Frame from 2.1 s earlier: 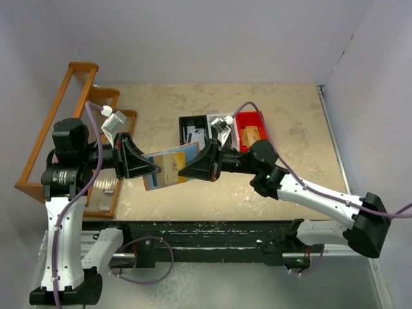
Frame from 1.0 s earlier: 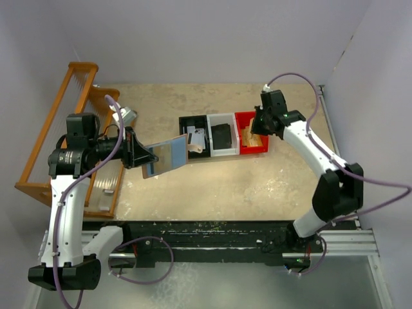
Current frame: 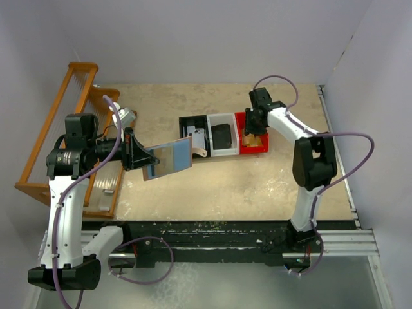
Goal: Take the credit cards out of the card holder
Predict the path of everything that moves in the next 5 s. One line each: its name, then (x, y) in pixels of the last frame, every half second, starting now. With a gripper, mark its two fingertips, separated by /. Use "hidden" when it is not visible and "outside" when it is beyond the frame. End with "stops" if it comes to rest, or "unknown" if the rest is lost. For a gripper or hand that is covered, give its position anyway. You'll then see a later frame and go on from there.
tan card holder with blue sleeves: (167, 158) (169, 159) (172, 161) (172, 161) (173, 161) (175, 164) (176, 164) (175, 165) (173, 161) (172, 159) (172, 158)
black card: hidden hidden hidden hidden hidden hidden hidden (167, 166) (164, 162) (163, 160) (163, 158)
gold card with black stripe: (164, 161) (165, 162) (167, 163) (166, 162) (166, 163) (168, 165) (170, 166) (173, 166) (187, 164) (184, 163) (181, 162)
robot's left gripper: (159, 160)/(160, 160) (161, 160)/(161, 161) (161, 162)/(162, 162) (161, 160)/(161, 160) (161, 161)/(161, 164) (161, 165)/(161, 168) (161, 167)/(160, 170) (161, 167)/(160, 169) (158, 158)/(160, 163) (161, 164)/(161, 169) (162, 164)/(162, 164)
robot's right gripper: (246, 133)/(254, 134) (220, 112)/(236, 112) (180, 154)/(182, 147) (177, 151)/(177, 151) (180, 150)/(180, 150) (181, 152)/(181, 152) (181, 153)/(181, 153) (181, 154)/(181, 154) (180, 153)/(180, 153) (180, 154)/(180, 154) (181, 158)/(181, 155)

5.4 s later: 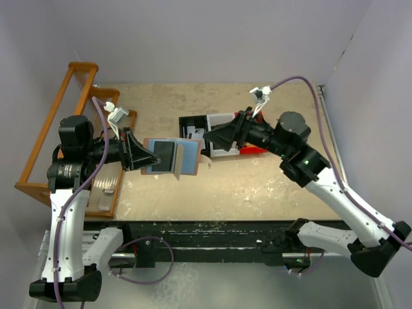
tan card holder with blue sleeves: (171, 156) (170, 154) (168, 151) (168, 153) (167, 154) (168, 163) (171, 168) (171, 167) (172, 167) (172, 166) (170, 163)
black card: (163, 156) (162, 154) (161, 151) (162, 153) (162, 156) (162, 164) (165, 170) (166, 170) (166, 170) (166, 169) (165, 166)
gold card with black stripe: (179, 161) (181, 156) (183, 151) (184, 153) (184, 156) (185, 163) (188, 167) (189, 165) (189, 166) (189, 165) (187, 161)
robot's left gripper: (161, 159)/(162, 160) (156, 151)/(156, 152) (160, 154)/(160, 154) (161, 157)/(161, 158) (161, 159)/(161, 160) (161, 165)/(160, 168) (161, 167)/(161, 168) (161, 167)/(161, 168) (160, 168)/(160, 168) (159, 166)/(159, 167) (159, 164)/(159, 165)
robot's right gripper: (203, 134)/(211, 130) (200, 135)/(205, 131) (169, 154)/(172, 151) (169, 155)/(171, 153) (168, 156)/(168, 156) (169, 167)/(169, 167) (176, 169)/(176, 169) (175, 169)/(175, 168) (176, 168)/(176, 168) (179, 170)/(179, 167) (173, 170)/(173, 170)

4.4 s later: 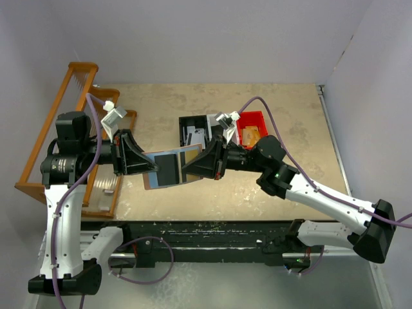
tan card holder with blue sleeves: (173, 167) (170, 164) (169, 162) (168, 161) (169, 162) (169, 162) (170, 163) (171, 162) (168, 153) stops
black card: (167, 170) (166, 167) (165, 165) (165, 163) (168, 164) (168, 165) (171, 165) (177, 165) (205, 148) (220, 132) (223, 132)
gold card with black stripe: (190, 166) (188, 162) (187, 161) (187, 162) (188, 165) (188, 165) (190, 165) (191, 166) (185, 154) (183, 151) (184, 154)
robot's left gripper: (159, 167)/(159, 168) (159, 164)/(159, 165) (160, 167)/(159, 170) (160, 169)/(159, 170) (160, 169)/(160, 170) (160, 169)/(160, 169) (160, 169)/(160, 170) (160, 169)/(159, 170) (159, 159)/(159, 159) stops
robot's right gripper: (182, 169)/(182, 169) (174, 170)/(174, 168) (173, 168)/(173, 168) (174, 168)/(174, 168) (176, 169)/(176, 169) (173, 168)/(173, 168) (178, 169)/(178, 169) (182, 170)/(182, 170) (214, 150)/(214, 150) (217, 128)/(217, 128) (220, 129)/(220, 129)

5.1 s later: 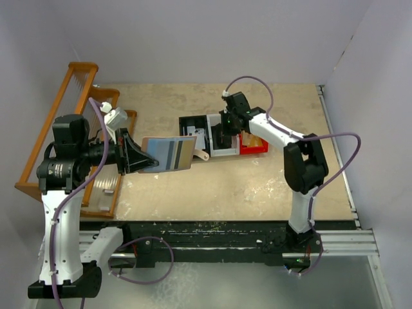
tan card holder with blue sleeves: (167, 154) (168, 156) (169, 161) (172, 168) (174, 157) (167, 152) (166, 156) (166, 154) (167, 151) (168, 147) (177, 141)
gold card with black stripe: (184, 155) (185, 156) (185, 162) (187, 173) (186, 170) (176, 170) (174, 174) (170, 172) (164, 169) (160, 165) (165, 154)
robot's left gripper: (159, 161)/(159, 162) (159, 163)/(159, 164) (159, 167)/(159, 168) (159, 172)/(159, 173) (159, 162)/(161, 177) (160, 159)/(160, 165) (160, 165)/(160, 165) (161, 165)/(161, 165) (161, 160)/(162, 172) (161, 154)/(162, 160) (161, 158)/(161, 159)
robot's right gripper: (220, 134)/(220, 134) (221, 123)/(233, 122) (180, 123)/(189, 101) (158, 164)/(160, 154) (166, 147)/(166, 147) (168, 139)/(168, 139) (172, 155)/(173, 148) (165, 156)/(166, 147) (170, 145)/(170, 145) (166, 146)/(166, 146) (177, 142)/(177, 142)

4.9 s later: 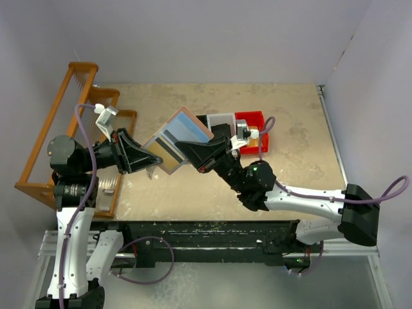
tan card holder with blue sleeves: (177, 140) (177, 141) (174, 145) (172, 152) (173, 155) (175, 151) (176, 151) (175, 147) (174, 150) (173, 156) (174, 159)
gold card with black stripe: (165, 154) (164, 154) (163, 155) (163, 159) (161, 163) (161, 157) (162, 156) (162, 152) (162, 154) (162, 160) (170, 160)
robot's left gripper: (161, 157)/(161, 159) (161, 159)/(161, 160) (161, 158)/(161, 158) (160, 163)/(160, 163) (162, 161)/(163, 168) (162, 163)/(162, 165) (162, 164)/(162, 164) (162, 155)/(162, 156) (163, 162)/(163, 162) (162, 168)/(162, 168) (162, 172)/(162, 173)
robot's right gripper: (177, 142)/(177, 141) (176, 146)/(176, 143) (176, 141)/(177, 130) (174, 139)/(175, 138) (184, 146)/(185, 146) (189, 143)/(189, 142) (198, 142)/(201, 135) (188, 134)/(193, 126) (168, 162)/(172, 156) (169, 163)/(170, 160) (170, 165)/(170, 165)

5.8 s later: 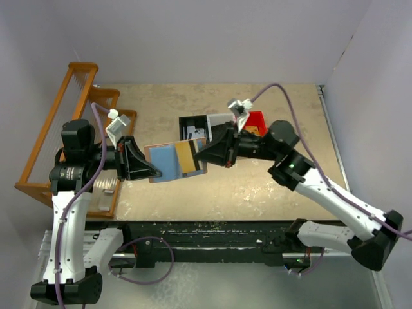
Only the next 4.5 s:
gold card with black stripe: (188, 156) (230, 133) (252, 133) stops
robot's right gripper: (194, 155)/(194, 155) (236, 127)/(236, 127) (255, 132)/(255, 132) (258, 133)/(258, 133) (246, 130)/(255, 129) (220, 108)/(237, 108) (195, 164)/(193, 153) (201, 163)/(200, 160) (198, 159)/(198, 159) (200, 163)/(199, 162)

